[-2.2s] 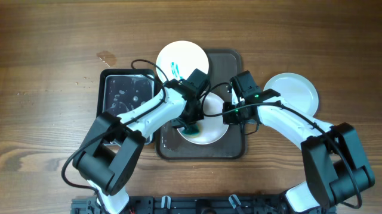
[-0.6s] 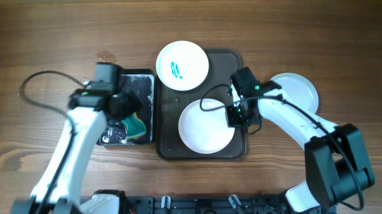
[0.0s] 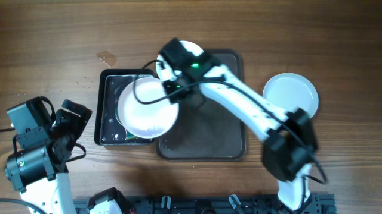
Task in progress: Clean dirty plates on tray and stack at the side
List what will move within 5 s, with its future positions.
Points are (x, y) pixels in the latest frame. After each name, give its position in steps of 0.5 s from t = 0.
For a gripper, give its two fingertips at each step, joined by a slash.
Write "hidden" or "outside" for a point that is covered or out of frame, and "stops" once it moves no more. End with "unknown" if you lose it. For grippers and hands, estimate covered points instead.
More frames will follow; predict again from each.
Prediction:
white plate: (148, 108) (134, 87) (132, 73) (130, 73) (130, 73) (141, 74) (196, 73) (251, 72) (285, 93) (291, 98) (291, 98)
robot's right gripper: (172, 94)/(173, 94) (156, 74)/(157, 74) (151, 63)/(152, 63) (145, 67)/(145, 67) (142, 68)/(143, 68) (142, 67)/(142, 67) (185, 53)/(185, 53) (284, 68)/(285, 68) (311, 109)/(311, 110) (276, 80)/(290, 85) (208, 64)/(221, 61)

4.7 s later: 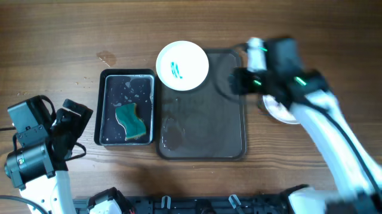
white plate: (183, 65) (186, 72) (195, 88) (206, 109) stops
green and yellow sponge: (130, 121) (130, 121) (130, 121) (130, 121) (130, 121) (130, 121) (131, 122) (131, 123) (131, 124) (132, 129) (135, 121)
robot's left gripper: (68, 138)/(84, 108) (68, 138)/(84, 108) (68, 138)/(84, 108) (68, 138)/(84, 108) (78, 133)/(95, 106) (119, 131)/(134, 122) (127, 127)/(134, 123) (127, 116)/(127, 116) (123, 118)/(133, 112) (129, 128)/(129, 128) (121, 124)/(135, 117)
robot's right gripper: (229, 79)/(246, 77) (208, 67)/(212, 66) (234, 67)/(234, 67) (232, 110)/(232, 110) (231, 112)/(238, 113) (235, 117)/(243, 117) (235, 118)/(243, 118) (235, 118)/(243, 119) (235, 119)/(243, 119) (237, 114)/(245, 114) (237, 115)/(245, 114)

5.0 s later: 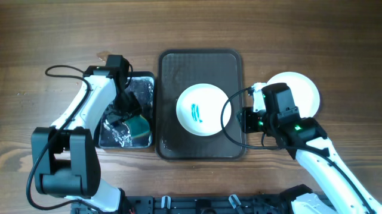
green and yellow sponge: (135, 121) (136, 123) (136, 122) (135, 113) (152, 101) (196, 96) (205, 111) (212, 112) (191, 114) (197, 117) (208, 117)
black water tub: (125, 110) (126, 113) (126, 116) stops
robot's left gripper: (121, 124)/(135, 117) (129, 130)/(136, 126) (136, 129)/(140, 127) (130, 112)/(130, 112) (148, 93)/(148, 93) (201, 100)/(201, 100) (197, 111)/(207, 110) (209, 110)/(213, 110) (183, 113)/(184, 113) (217, 109)/(217, 109) (199, 117)/(199, 117)
robot's right gripper: (237, 115)/(245, 114) (236, 119)/(244, 118) (235, 119)/(243, 118) (230, 110)/(238, 109) (227, 110)/(230, 110) (228, 110)/(228, 110) stops

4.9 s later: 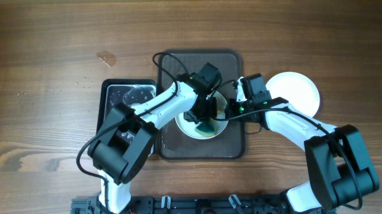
white plate: (202, 113) (203, 109) (204, 108) (200, 117) (199, 113) (200, 113) (199, 114) (199, 114) (199, 115) (206, 125) (190, 110)
green and yellow sponge: (208, 119) (207, 111) (207, 106) (209, 117) (182, 111) (203, 114) (193, 113) (159, 104) (134, 115) (130, 120) (129, 120)
robot's left gripper: (205, 119)/(206, 119) (182, 109)/(182, 109) (217, 107)/(217, 107) (207, 118)/(207, 118) (178, 109)/(178, 109) (215, 112)/(215, 112) (194, 117)/(194, 117) (174, 100)/(174, 100) (125, 109)/(126, 109) (116, 117)/(133, 107) (57, 123)/(80, 94)
robot's right gripper: (227, 111)/(227, 111) (226, 112)/(226, 112) (229, 110)/(229, 110) (225, 114)/(226, 114) (224, 114)/(224, 114) (226, 112)/(226, 112) (224, 113)/(225, 113) (225, 113)/(225, 113) (225, 114)/(225, 114) (228, 120)/(228, 120) (220, 101)/(221, 101)

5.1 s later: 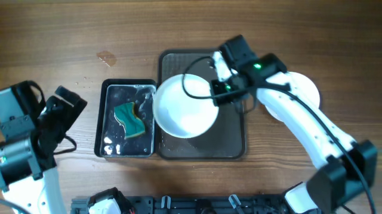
white plate: (186, 106) (155, 94) (136, 86) (133, 85) (134, 84) (134, 83) (144, 79) (157, 73) (169, 67) (272, 73) (291, 93)
robot's right gripper: (212, 98)/(212, 98) (165, 77)/(165, 77) (159, 76)/(159, 76) (153, 79)/(153, 79) (154, 77)/(155, 77) (152, 78)/(152, 78) (146, 76)/(147, 76) (144, 75)/(144, 75) (198, 58)/(198, 57) (317, 79)/(317, 79) (310, 108)/(319, 119)

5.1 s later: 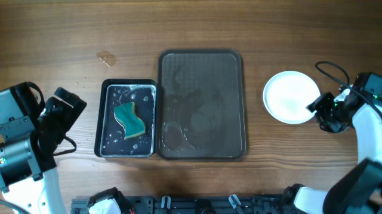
robot's left gripper: (53, 128)/(75, 98) (53, 128)/(75, 98) (53, 128)/(75, 98) (53, 128)/(75, 98) (53, 128)/(75, 98) (55, 128)/(77, 98) (68, 104)/(97, 83) (87, 116)/(113, 106) (100, 117)/(124, 110) stops
robot's right gripper: (306, 107)/(316, 118) (233, 126)/(256, 117) (255, 114)/(285, 103) (264, 113)/(297, 107) (266, 111)/(299, 107) stops

